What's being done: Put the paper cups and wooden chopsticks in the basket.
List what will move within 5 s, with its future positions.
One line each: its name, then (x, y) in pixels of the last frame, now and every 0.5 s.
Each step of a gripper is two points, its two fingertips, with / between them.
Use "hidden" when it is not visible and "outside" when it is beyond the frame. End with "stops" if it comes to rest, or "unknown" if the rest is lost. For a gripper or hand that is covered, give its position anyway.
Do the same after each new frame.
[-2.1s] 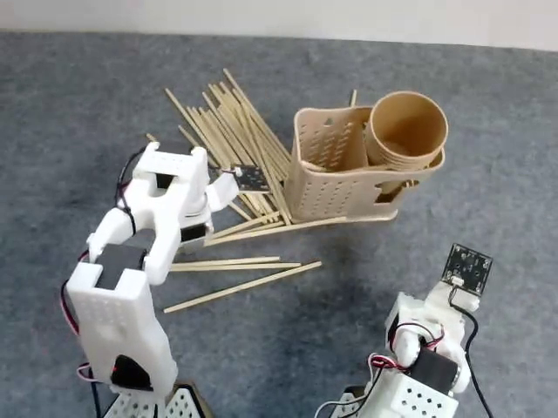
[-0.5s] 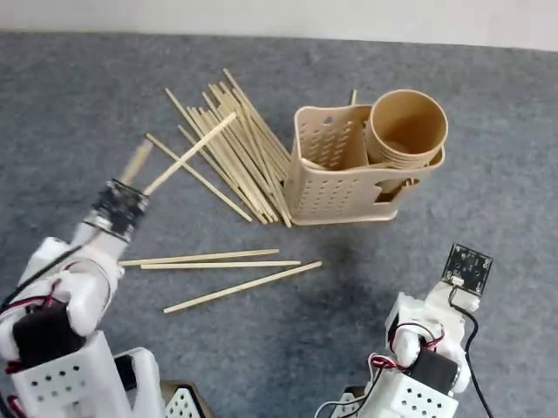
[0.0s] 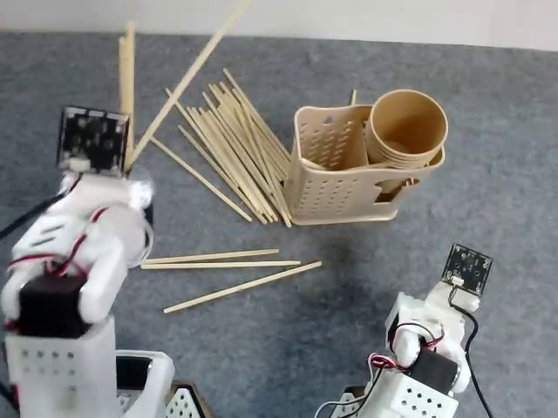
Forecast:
wooden chopstick: (176, 94) (234, 64) (321, 48) (371, 57) (391, 187) (311, 275) (308, 280) stops
wooden chopstick: (129, 131) (215, 70) (304, 52) (332, 68) (326, 135) stops
wooden chopstick: (123, 141) (211, 74) (301, 57) (323, 74) (316, 170) (316, 177) stops
wooden chopstick: (199, 258) (199, 258) (199, 258) (199, 258) (199, 258) (199, 258) (199, 258) (199, 258) (199, 258) (189, 265) (149, 257)
wooden chopstick: (221, 265) (221, 265) (221, 265) (221, 265) (221, 265) (221, 265) (221, 265) (221, 265) (221, 265) (209, 266) (168, 254)
left gripper: (120, 171)/(133, 172) (212, 91)/(228, 91) (298, 69)/(314, 71) (321, 87)/(338, 91) (329, 109)/(364, 118) (279, 105)/(303, 109) (187, 184)/(216, 195) (187, 231)/(203, 259) (199, 245)/(210, 275) (198, 255)/(204, 271) (154, 251)/(160, 260)

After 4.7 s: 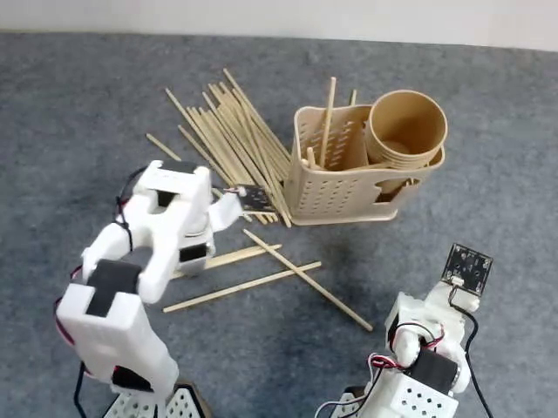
wooden chopstick: (326, 135) (326, 135) (326, 135) (326, 135) (327, 135) (333, 136) (340, 138) (346, 141) stops
wooden chopstick: (185, 268) (125, 250) (113, 206) (206, 104) (284, 38) (302, 118) (311, 169) (310, 174) stops
wooden chopstick: (205, 266) (143, 246) (125, 195) (213, 93) (288, 26) (312, 103) (332, 156) (340, 165) stops
left gripper: (198, 259)/(201, 269) (126, 245)/(132, 254) (115, 198)/(125, 204) (206, 92)/(221, 96) (283, 12)/(304, 16) (310, 38)/(336, 42) (295, 61)/(327, 63) (189, 85)/(227, 83) (97, 134)/(134, 132) (89, 205)/(122, 201) (80, 275)/(109, 269)
right gripper: (405, 310)/(413, 313) (405, 310)/(413, 313) (405, 310)/(413, 313) (405, 310)/(413, 313) (405, 310)/(413, 313) (405, 310)/(413, 313) (405, 310)/(413, 313) (414, 293)/(424, 296) (408, 270)/(423, 265) (357, 275)/(379, 254) (305, 280)/(334, 244)

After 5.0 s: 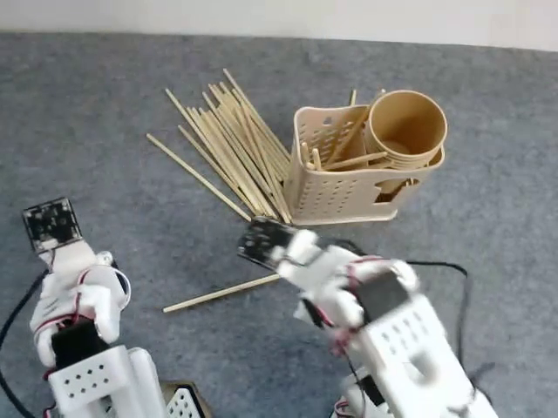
wooden chopstick: (308, 280) (308, 280) (308, 280) (303, 283) (272, 243) (242, 202) (317, 123) (377, 61) (371, 75) (358, 110) (349, 139)
wooden chopstick: (242, 286) (242, 286) (242, 286) (242, 267) (232, 222) (223, 176) (323, 100) (400, 40) (381, 51) (360, 99) (346, 150)
left gripper: (80, 275)/(109, 269) (88, 279)/(113, 273) stops
right gripper: (305, 280)/(334, 244) (280, 290)/(296, 251) (276, 289)/(285, 253) (276, 277)/(279, 268) (262, 249)/(270, 242) (248, 220)/(261, 215) (325, 115)/(342, 116) (385, 31)/(404, 36) (371, 50)/(390, 52) (352, 93)/(382, 91) (330, 157)/(364, 156)

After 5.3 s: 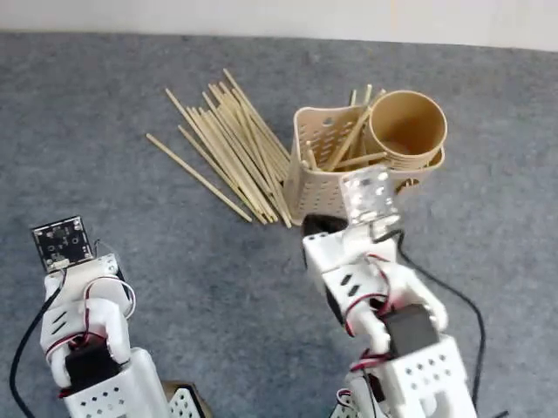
wooden chopstick: (199, 178) (199, 178) (199, 178) (199, 178) (199, 178) (190, 185) (184, 187) (178, 188) stops
wooden chopstick: (222, 174) (222, 174) (222, 174) (222, 174) (221, 176) (210, 183) (204, 188) stops
wooden chopstick: (208, 144) (208, 144) (208, 144) (208, 144) (208, 144) (202, 150) (197, 143) (194, 115) (206, 76) (240, 49) (287, 33)
wooden chopstick: (228, 163) (228, 163) (228, 163) (228, 163) (227, 165) (212, 175) (202, 167) (194, 135) (205, 89) (242, 58) (292, 38)
wooden chopstick: (234, 164) (234, 164) (234, 164) (234, 164) (234, 164) (216, 175) (204, 164) (195, 123) (206, 81) (241, 51) (289, 31)
wooden chopstick: (239, 165) (239, 165) (239, 165) (239, 165) (239, 165) (215, 178) (202, 173) (191, 145) (201, 103) (240, 73) (295, 53)
left gripper: (89, 279)/(114, 273) (105, 232)/(147, 225) (126, 191)/(181, 181) (169, 169)/(221, 150) (183, 172)/(233, 159) (194, 165)/(216, 162) (191, 153)/(206, 153) (186, 121)/(201, 122) (197, 74)/(212, 75) outside outside
right gripper: (309, 219)/(337, 221) (304, 238)/(324, 238) (300, 254)/(314, 251) stops

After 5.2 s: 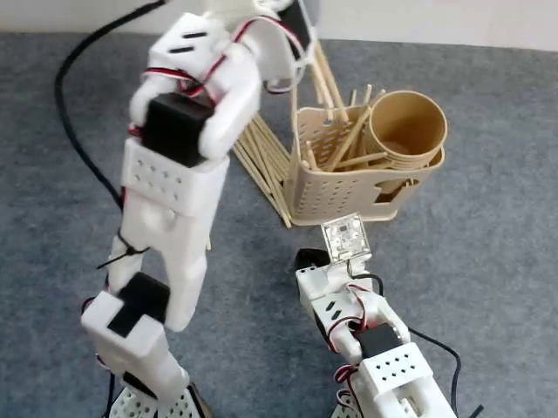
wooden chopstick: (305, 26) (323, 29) (317, 25) (318, 29) (338, 48) (332, 64) (296, 81) (272, 94) (268, 99) (278, 91) (306, 72)
wooden chopstick: (312, 30) (331, 35) (327, 30) (327, 34) (345, 53) (340, 67) (308, 79) (285, 89) (281, 93) (291, 85) (318, 68)
wooden chopstick: (309, 23) (328, 23) (324, 20) (324, 25) (346, 44) (343, 59) (310, 71) (288, 80) (285, 84) (294, 77) (320, 62)
wooden chopstick: (317, 45) (339, 88) (331, 108) (318, 172) stops
left gripper: outside outside outside outside (337, 12)/(360, 14) (334, 26)/(360, 28) (299, 50)/(327, 51) (275, 71)/(303, 73) (271, 77)/(299, 78) (281, 66)/(309, 65) (308, 44)/(335, 42)

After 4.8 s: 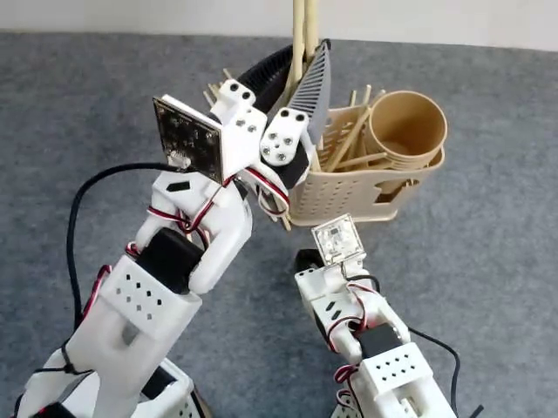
wooden chopstick: (177, 188) (177, 188) (177, 188) (177, 188) (177, 188) (177, 188) (177, 188) (177, 188) (169, 185) (155, 180) (177, 118)
wooden chopstick: (296, 74) (321, 70) (288, 91) (245, 107) (203, 137) (212, 210) (216, 239) stops
wooden chopstick: (309, 70) (331, 66) (259, 184) (201, 235) (194, 233) (166, 222) (154, 218) (154, 218) (152, 212) (147, 204) (171, 146)
wooden chopstick: (311, 63) (333, 61) (326, 114) (337, 142) stops
left gripper: (298, 44)/(327, 41) (323, 44)/(347, 43) (300, 57)/(334, 62) (248, 83)/(282, 86) (179, 133)/(217, 135) (167, 180)/(218, 186) (149, 198)/(206, 204) (141, 187)/(195, 192) (141, 178)/(180, 182) (148, 168)/(165, 170) (172, 103)/(185, 105)

